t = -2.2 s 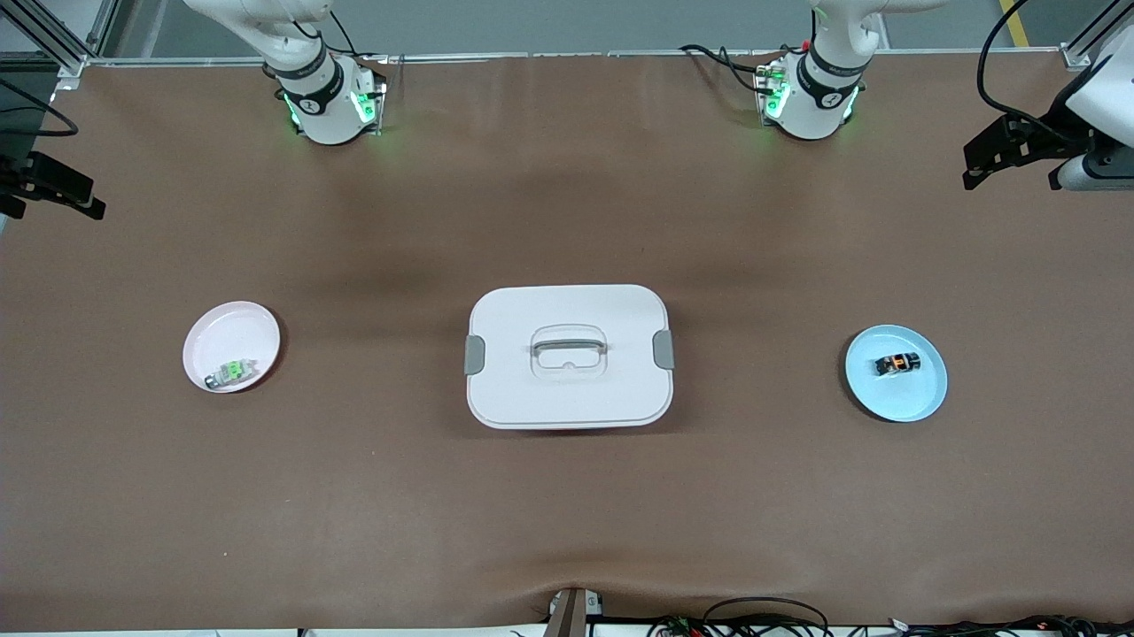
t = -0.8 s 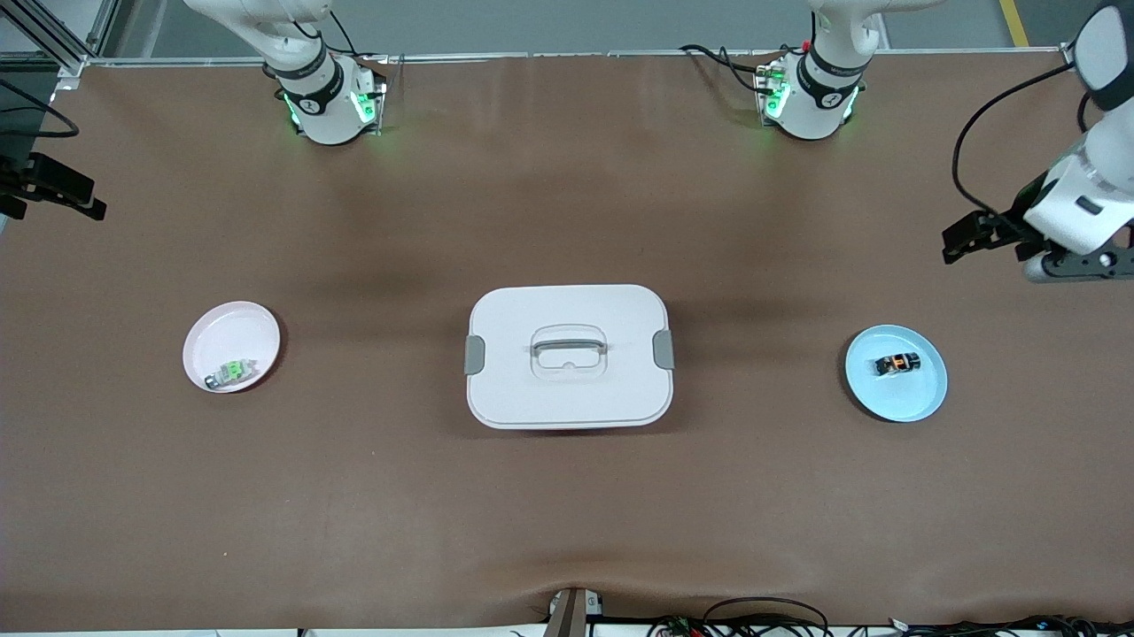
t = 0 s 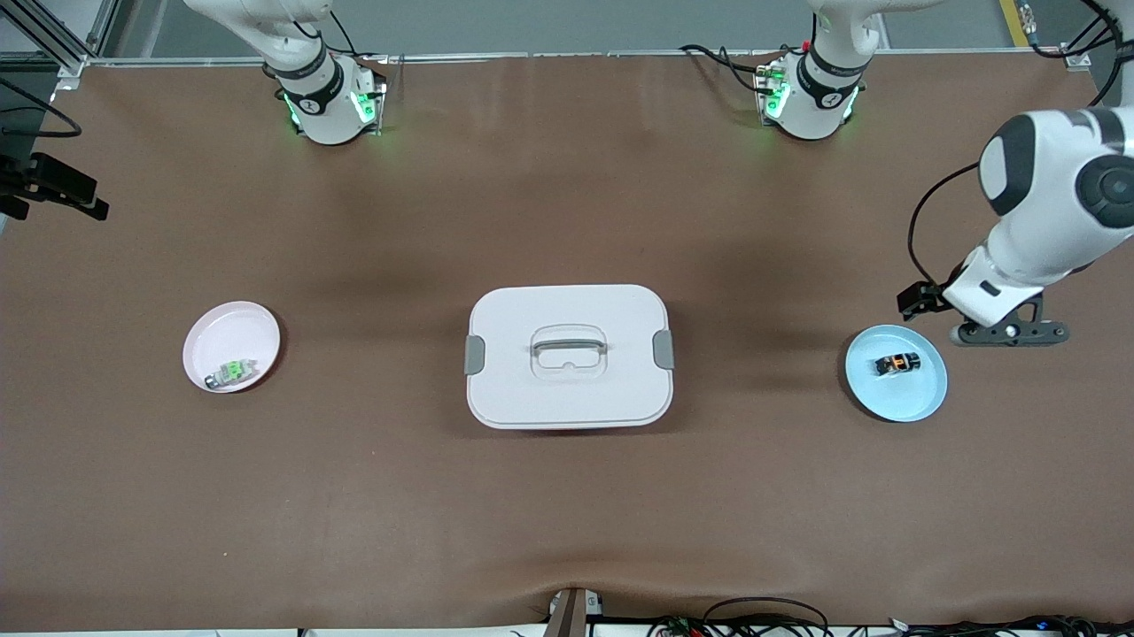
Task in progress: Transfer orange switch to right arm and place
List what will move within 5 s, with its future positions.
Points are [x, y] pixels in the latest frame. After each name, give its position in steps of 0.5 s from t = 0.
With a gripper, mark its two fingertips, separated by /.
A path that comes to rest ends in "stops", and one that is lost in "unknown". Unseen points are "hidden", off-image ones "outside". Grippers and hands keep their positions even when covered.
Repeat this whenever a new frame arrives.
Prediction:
orange and black switch: [898, 363] [898, 363] [898, 363] [898, 363] [898, 363] [898, 363] [898, 364] [896, 363] [883, 353] [853, 341] [801, 321]
robot's left gripper: [908, 317]/[968, 316] [898, 346]/[951, 344] [892, 354]/[942, 351] [884, 362]/[932, 360] [880, 365]/[928, 362] [878, 365]/[924, 362] [883, 365]/[918, 363] [892, 373]/[928, 370] [878, 358]/[915, 354] [856, 345]/[894, 337] [791, 329]/[828, 315]
robot's right gripper: [29, 212]/[103, 213] [30, 213]/[104, 213] [33, 215]/[107, 215] [37, 216]/[111, 215] [38, 216]/[111, 216] [39, 217]/[112, 217] [41, 218]/[114, 217] [43, 218]/[117, 218] [45, 219]/[118, 218] [47, 216]/[120, 215] [76, 224]/[148, 221]

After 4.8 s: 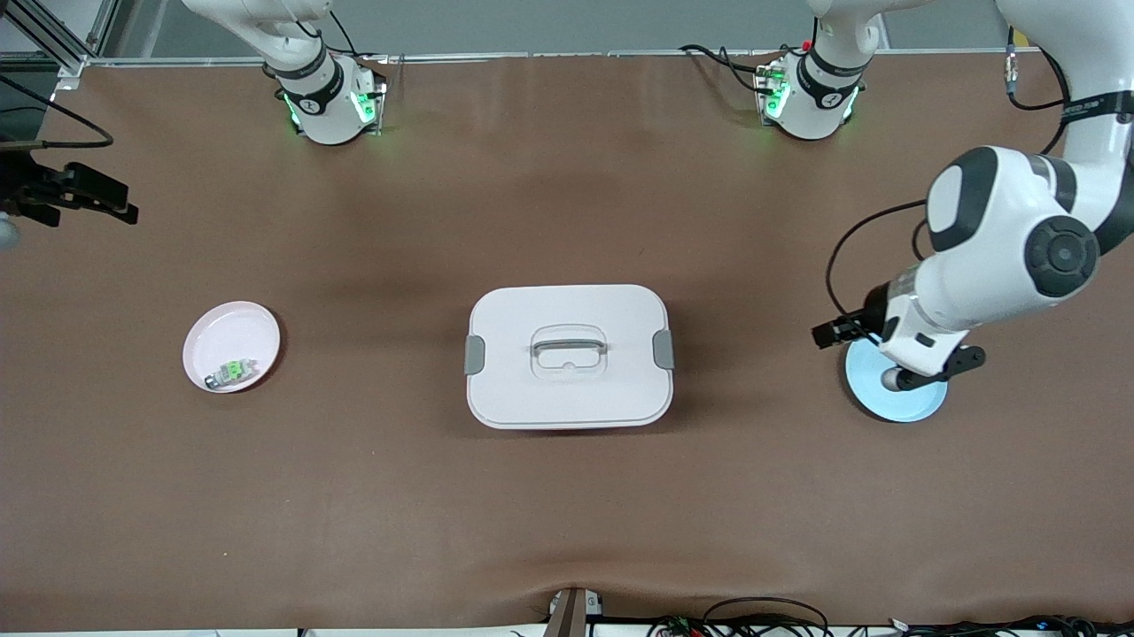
orange and black switch: [833, 333] [733, 297] [624, 274] [577, 265] [542, 258] [507, 251] [497, 248] [494, 245] [491, 244] stops
robot's left gripper: [819, 338]/[857, 325] [720, 303]/[756, 284] [612, 273]/[643, 245] [535, 261]/[562, 227] [499, 255]/[522, 218] [492, 253]/[513, 214] [486, 246]/[507, 208] [484, 246]/[505, 208] [481, 244]/[503, 206] [477, 245]/[498, 206] [473, 241]/[494, 203]
robot's right gripper: [61, 219]/[133, 217] [100, 228]/[168, 222] [230, 218]/[291, 213] [340, 218]/[391, 217] [434, 187]/[479, 192] [450, 216]/[492, 223] [472, 234]/[514, 242] [487, 223]/[531, 230] [483, 221]/[526, 230] [472, 228]/[514, 237] [472, 227]/[509, 230]

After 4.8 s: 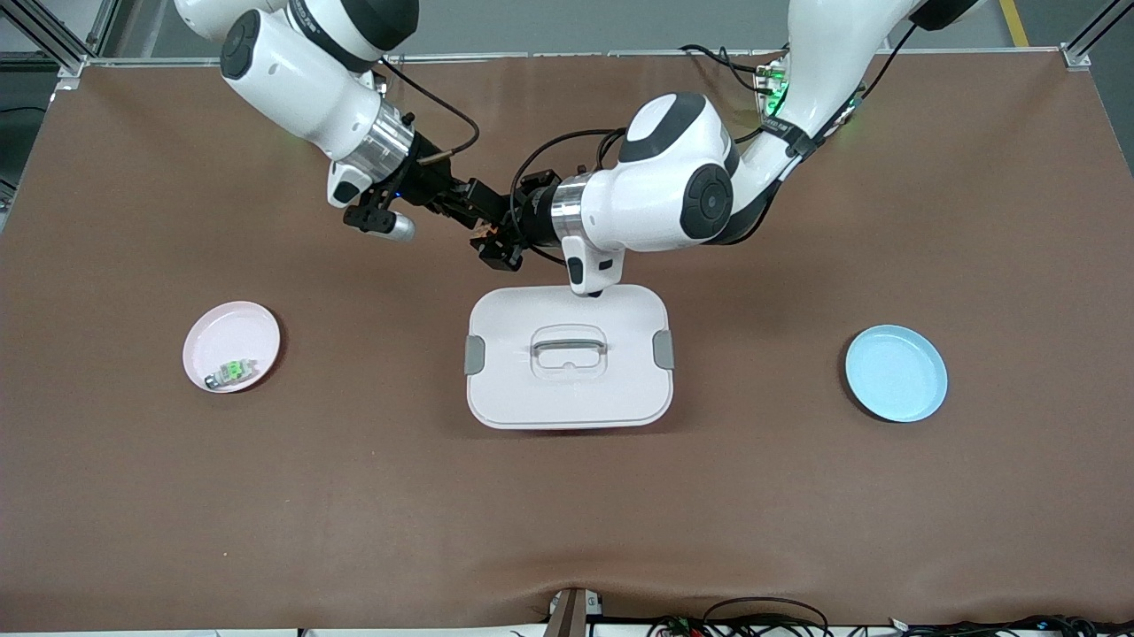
orange and black switch: [484, 241] [482, 238] [481, 236] [479, 233] [476, 230] [475, 228] [475, 227] [475, 225] [471, 212] [394, 198] [287, 197]
robot's left gripper: [475, 244]/[496, 205] [473, 241]/[494, 203] [472, 240]/[494, 202] [474, 240]/[495, 202] [468, 234]/[490, 196] [468, 234]/[490, 196] [467, 233]/[489, 196] [466, 234]/[490, 194] [470, 247]/[498, 195] [573, 331]/[596, 280] [704, 379]/[735, 332]
robot's right gripper: [477, 225]/[515, 231] [473, 228]/[510, 231] [479, 227]/[517, 228] [482, 227]/[518, 228] [471, 224]/[510, 224] [483, 225]/[510, 226] [492, 228]/[508, 228] [492, 227]/[508, 227] [488, 217]/[504, 217] [402, 197]/[423, 191] [278, 207]/[302, 194]

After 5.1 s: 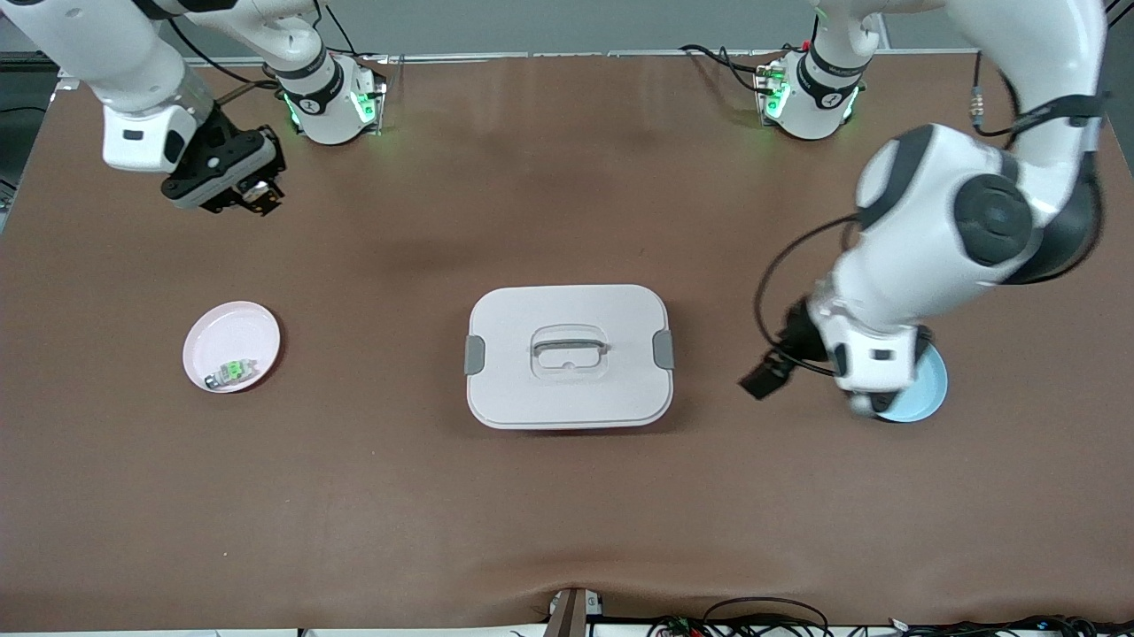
orange and black switch: [259, 198] [173, 225] [157, 268] [166, 296] [204, 318] [224, 329] [230, 329] stops
robot's left gripper: [746, 386]/[781, 341] [854, 398]/[905, 363] [911, 362]/[977, 340] [923, 318]/[995, 298] [936, 292]/[1010, 283] [962, 242]/[1036, 239] [970, 226]/[1045, 223] [969, 220]/[1043, 217] [970, 218]/[1045, 215] stops
robot's right gripper: [255, 209]/[279, 194] [172, 240]/[193, 221] [154, 287]/[171, 269] [159, 311]/[172, 292] [203, 328]/[213, 310] [223, 340]/[230, 322] [229, 340]/[236, 322] [226, 345]/[240, 309] [207, 355]/[226, 315] [175, 344]/[212, 307] [162, 331]/[215, 317]

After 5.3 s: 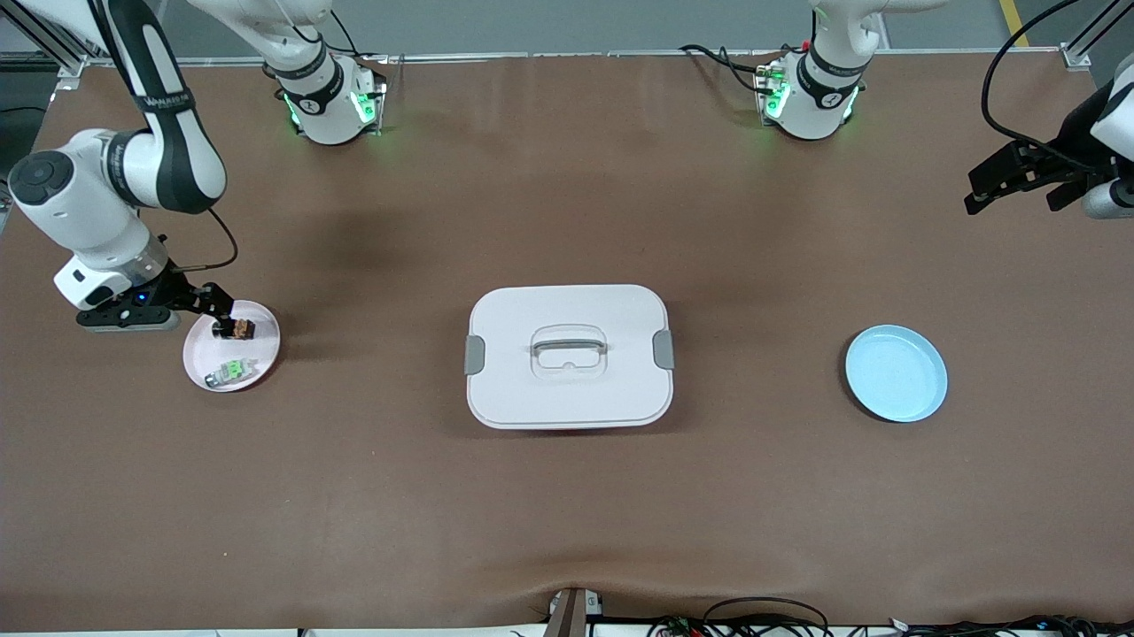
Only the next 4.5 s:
robot's right gripper: [170, 327]/[222, 324] [150, 273]/[207, 270] [92, 241]/[158, 238] [82, 236]/[149, 233] [82, 237]/[150, 233] [84, 237]/[152, 233] [68, 239]/[138, 235] [44, 210]/[116, 207] [39, 204]/[111, 200] [45, 210]/[117, 207]

